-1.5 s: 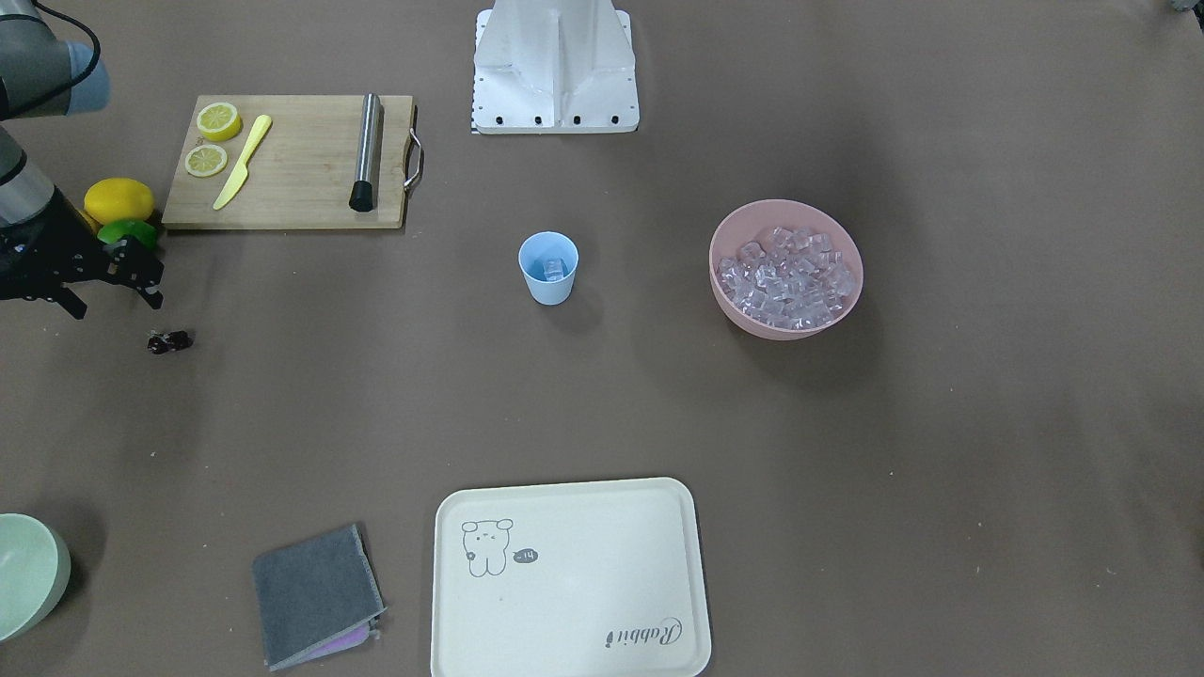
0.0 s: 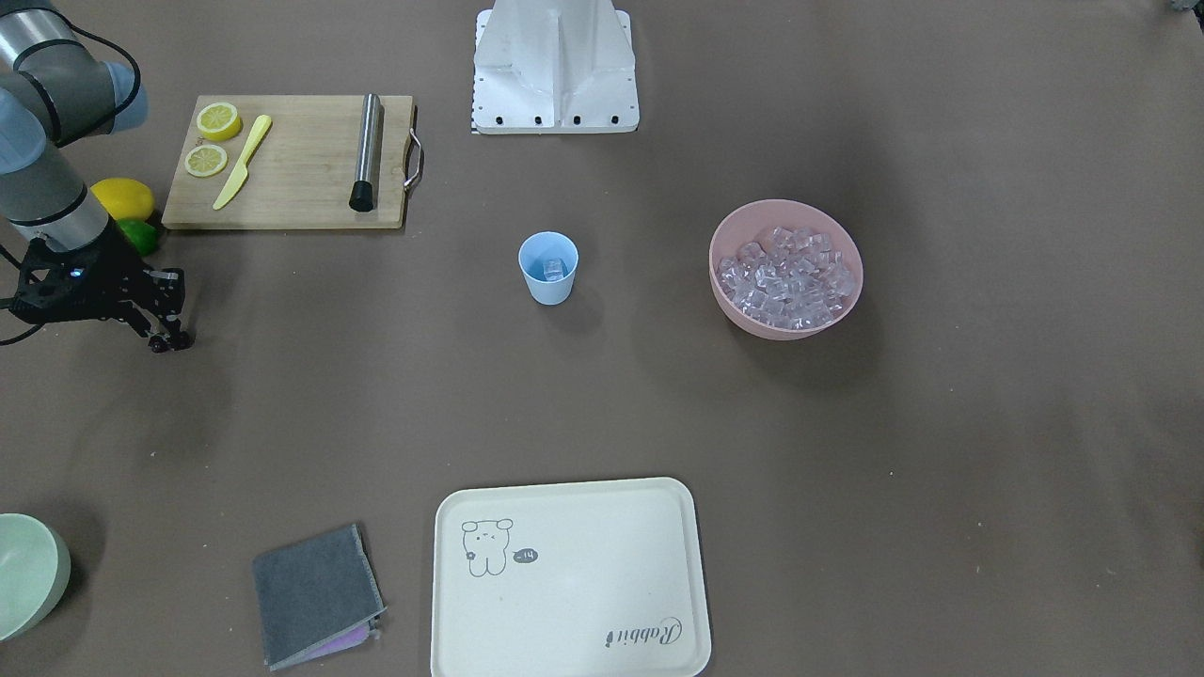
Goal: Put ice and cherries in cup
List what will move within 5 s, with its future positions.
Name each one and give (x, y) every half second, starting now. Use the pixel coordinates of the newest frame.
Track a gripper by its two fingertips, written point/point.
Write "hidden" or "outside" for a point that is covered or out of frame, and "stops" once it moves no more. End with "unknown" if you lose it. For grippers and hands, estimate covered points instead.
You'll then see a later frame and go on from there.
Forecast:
pair of dark cherries: (169, 342) (178, 345) (188, 347) (265, 330) (399, 297) (524, 267) (530, 268) stops
robot's right gripper: (176, 331)/(147, 334) (167, 332)/(159, 333) (194, 332)/(194, 332) (340, 323)/(340, 323) (462, 282)/(462, 282) (527, 242)/(527, 242) (544, 228)/(537, 229) (569, 216)/(514, 225) (536, 238)/(466, 246) (424, 269)/(346, 281) (209, 306)/(115, 319)

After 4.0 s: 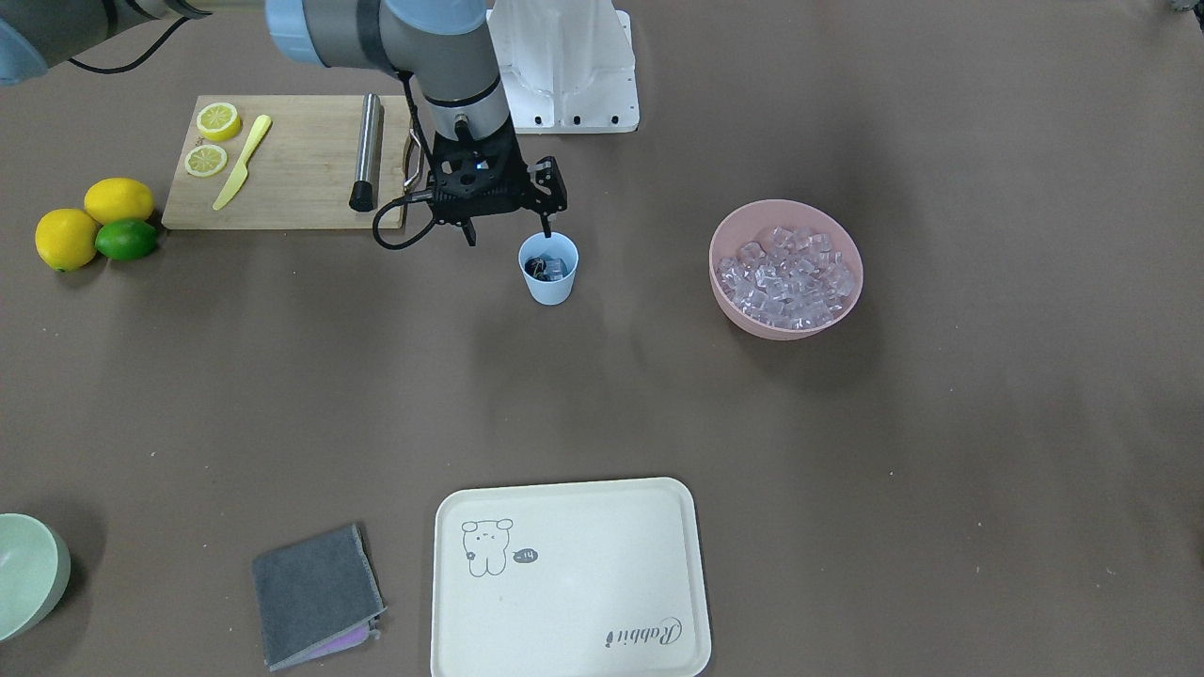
robot's right gripper: (542, 234)/(472, 242) (437, 267)/(360, 279) (227, 304)/(136, 317) outside outside outside outside outside outside stops

